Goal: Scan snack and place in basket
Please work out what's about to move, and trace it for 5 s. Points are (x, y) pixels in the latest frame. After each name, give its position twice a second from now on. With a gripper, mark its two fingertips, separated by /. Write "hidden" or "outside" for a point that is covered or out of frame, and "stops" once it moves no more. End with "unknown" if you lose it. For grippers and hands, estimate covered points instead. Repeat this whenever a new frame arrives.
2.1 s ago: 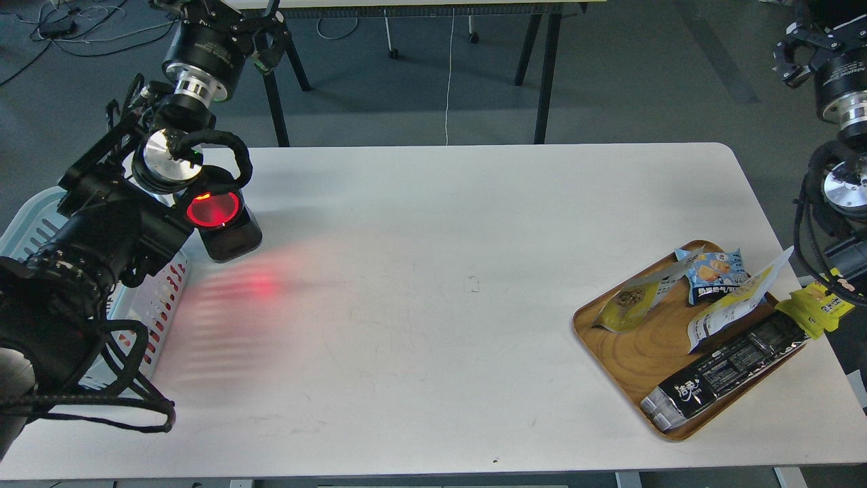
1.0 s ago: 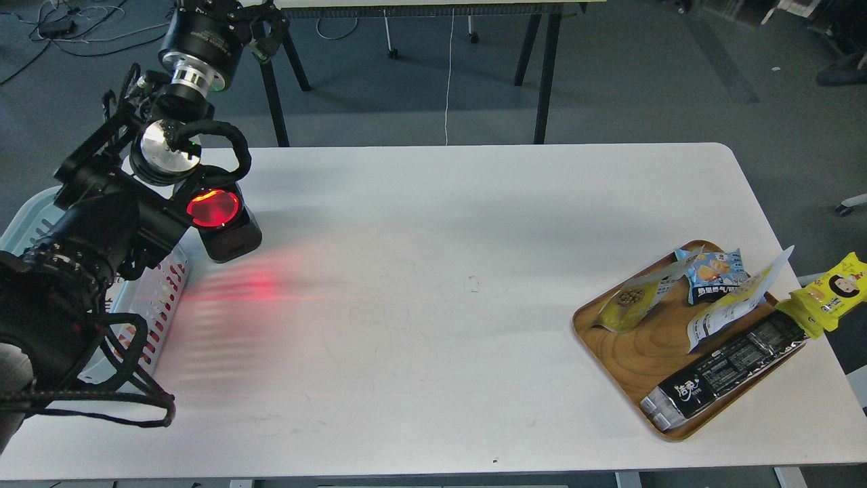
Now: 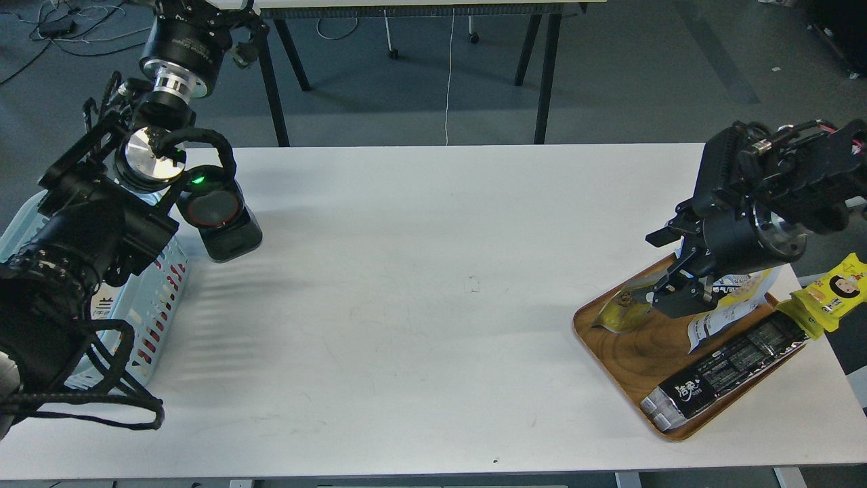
yellow and white snack pouch: (639, 294) (635, 298) (633, 280) (545, 222) (475, 237) (447, 259) (418, 281) stops
robot's left gripper: outside outside/(262, 4) outside/(258, 2) outside/(258, 0) outside/(255, 1) outside/(254, 2) outside/(253, 3) outside outside outside/(323, 15) (436, 130)/(398, 126)
robot's right gripper: (630, 299)/(642, 251) (657, 289)/(664, 270) (661, 269)/(661, 269) (586, 199)/(586, 199) (481, 232)/(481, 232) (433, 264)/(433, 264) (423, 279)/(424, 269) (424, 222)/(435, 188) (541, 53)/(578, 38) outside/(717, 2) outside/(776, 36)

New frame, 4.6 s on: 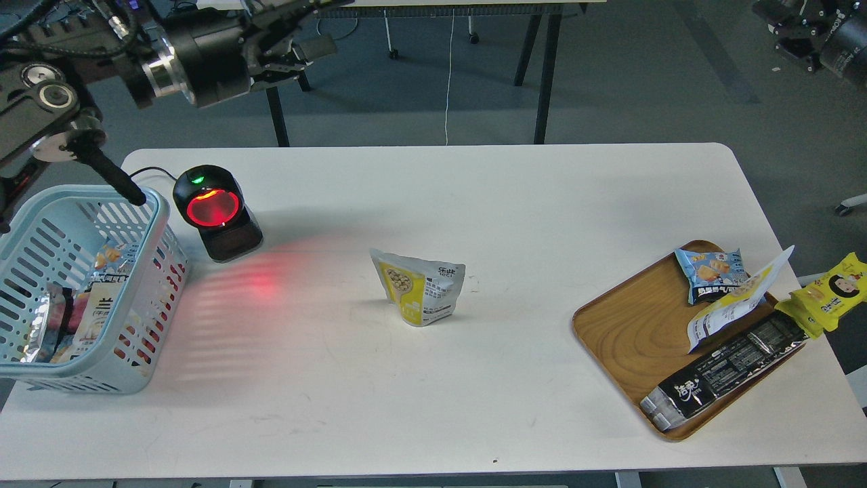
yellow and white snack pouch: (419, 285) (419, 286) (420, 287) (419, 284) (396, 274) (324, 262) (262, 256) (255, 240) (253, 230) (252, 207) (192, 149)
robot's left gripper: outside/(330, 51) (443, 182)/(405, 158) (418, 293)/(398, 242) (430, 276)/(425, 264) (415, 261)/(415, 261) (314, 238)/(314, 238) (256, 235)/(256, 235) (251, 211)/(251, 211) (249, 205)/(249, 205) (263, 208)/(263, 208) (180, 98)/(180, 98)
robot's right gripper: outside/(752, 1) outside/(767, 48) (824, 9)/(762, 68) (829, 1)/(765, 61) outside/(768, 57) outside/(779, 45) outside/(775, 43) outside/(770, 46) outside/(778, 42) outside/(779, 41) outside/(782, 39)

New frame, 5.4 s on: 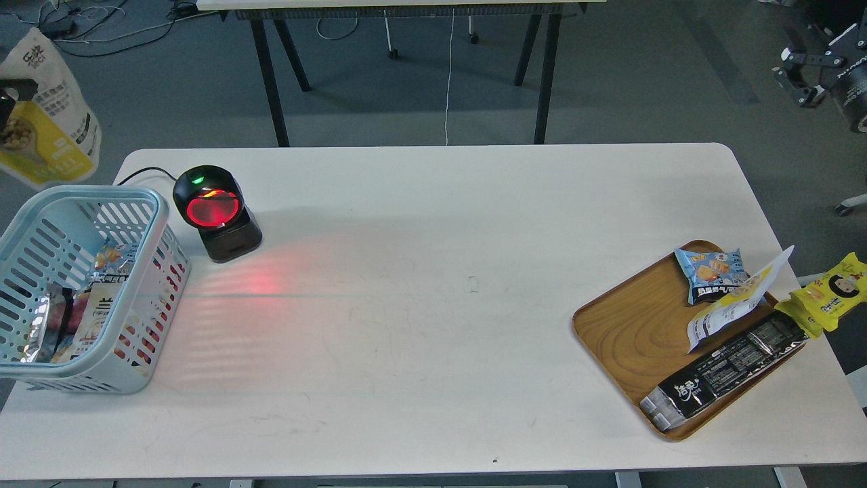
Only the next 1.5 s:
yellow and white snack pouch: (43, 115) (68, 208) (111, 240) (111, 240)
robot's left gripper: (18, 87)/(18, 87) (51, 181)/(44, 174) (103, 117)/(45, 97) outside/(130, 9)
robot's right gripper: outside/(785, 29) outside/(788, 20) outside/(800, 4) outside

